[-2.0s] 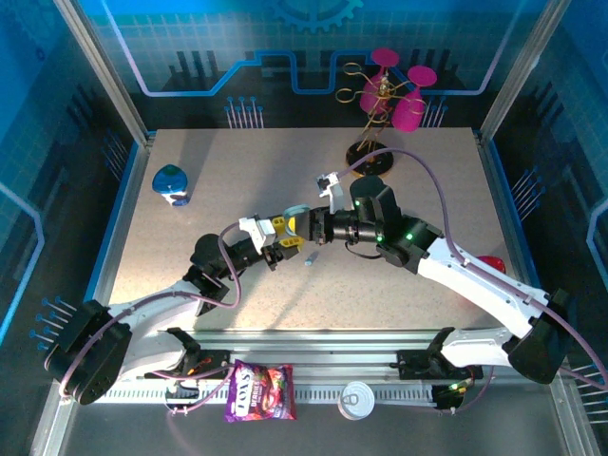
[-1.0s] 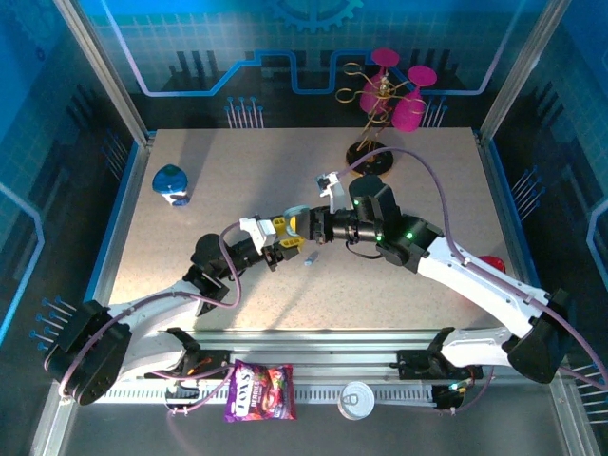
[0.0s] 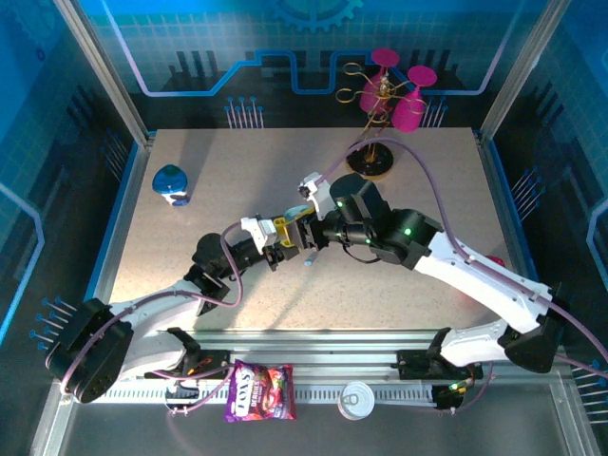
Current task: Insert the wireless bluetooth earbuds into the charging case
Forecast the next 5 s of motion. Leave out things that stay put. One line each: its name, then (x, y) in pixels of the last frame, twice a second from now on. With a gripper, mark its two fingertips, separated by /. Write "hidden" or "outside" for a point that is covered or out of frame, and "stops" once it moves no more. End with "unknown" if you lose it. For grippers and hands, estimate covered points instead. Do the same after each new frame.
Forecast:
light blue charging case: (298, 219) (299, 220) (300, 220) (300, 220) (298, 218) (296, 215) (290, 215) (283, 216) stops
light blue earbud: hidden hidden hidden hidden (292, 224) (291, 223) (285, 223) (278, 223) stops
robot's left gripper: (300, 223)/(306, 234) (300, 223)/(306, 234) (300, 223)/(306, 234) (301, 222)/(307, 234) (299, 219)/(306, 231) (299, 218)/(305, 230) (291, 214)/(298, 226) stops
robot's right gripper: (288, 228)/(298, 220) (288, 230)/(296, 224) (291, 227)/(295, 225) (294, 226)/(299, 225) (297, 224)/(307, 221) (302, 227)/(314, 222) (340, 242)/(355, 241) (316, 261)/(330, 257) (292, 259)/(306, 254) (294, 262)/(308, 257) (297, 261)/(311, 256)

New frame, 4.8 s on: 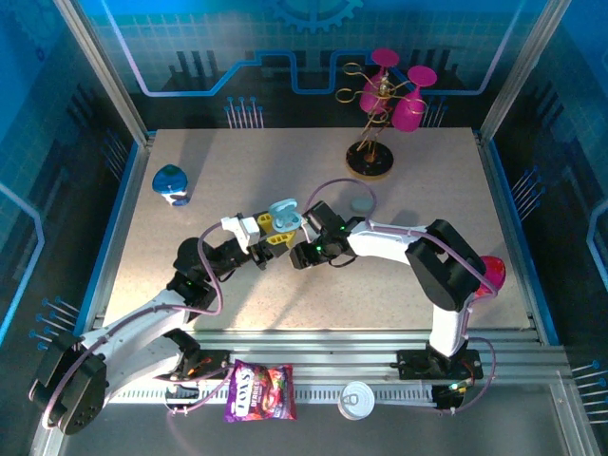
robot's right gripper: (296, 261)/(310, 257) (296, 254)/(309, 250) (305, 261)/(314, 258) (304, 261)/(311, 258) (305, 260)/(311, 257) (306, 260)/(311, 257) (306, 260)/(312, 256) (305, 261)/(312, 258) (306, 263)/(311, 261) (307, 263)/(311, 261) (327, 264)/(331, 262)

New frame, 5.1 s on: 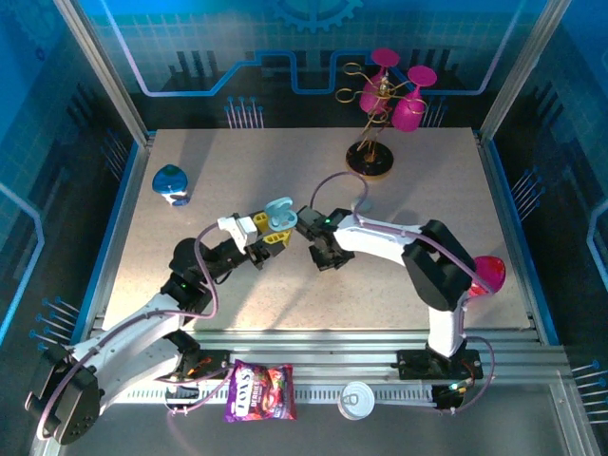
light blue charging case: (280, 214) (288, 215) (292, 216) (295, 217) (297, 220) (297, 218) (297, 216) (298, 215) (300, 221) stops
light blue earbud: (276, 221) (284, 222) (288, 224) (290, 225) (292, 227) (293, 224) (293, 223) (293, 222) (294, 227) (295, 232) hidden
robot's left gripper: (283, 216)/(290, 228) (289, 217)/(296, 228) (294, 219)/(300, 230) (297, 221)/(303, 232) (300, 224)/(305, 235) (301, 222)/(306, 233) (301, 221)/(306, 232) (301, 220)/(306, 231) (302, 224)/(307, 236) (302, 226)/(306, 239) (301, 221)/(306, 233)
robot's right gripper: (331, 261)/(335, 260) (345, 237)/(349, 236) (323, 224)/(326, 223) (307, 221)/(310, 219) (304, 216)/(307, 215) (302, 215)/(305, 214) (304, 215)/(308, 213) (303, 216)/(312, 211) (310, 209)/(331, 201) (307, 211)/(331, 206) (318, 218)/(332, 222)

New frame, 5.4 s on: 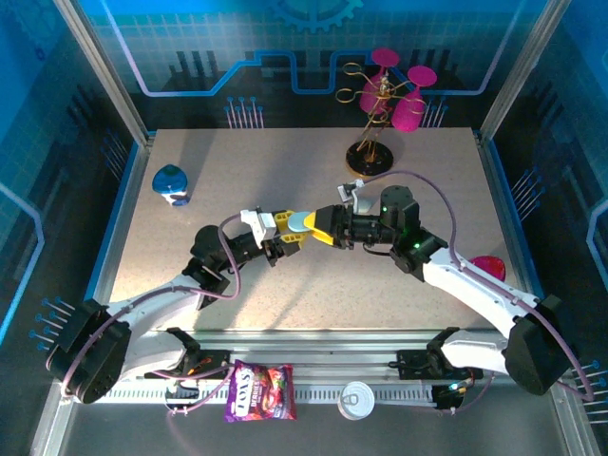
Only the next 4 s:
light blue charging case: (301, 221) (314, 225) (328, 229) (339, 233) (343, 236) (347, 239) stops
robot's left gripper: (302, 219)/(307, 231) (301, 213)/(310, 234) (293, 224)/(309, 257) (290, 244)/(307, 273) (287, 243)/(306, 270) (236, 213)/(269, 228) (204, 221)/(237, 225) (198, 210)/(230, 211) (199, 210)/(230, 211)
robot's right gripper: (306, 222)/(310, 230) (307, 223)/(308, 224) (333, 221)/(335, 222) (344, 237)/(346, 238) (344, 240)/(356, 245) (360, 217)/(393, 215) (399, 216)/(433, 213) (391, 219)/(422, 214) (392, 215)/(424, 211)

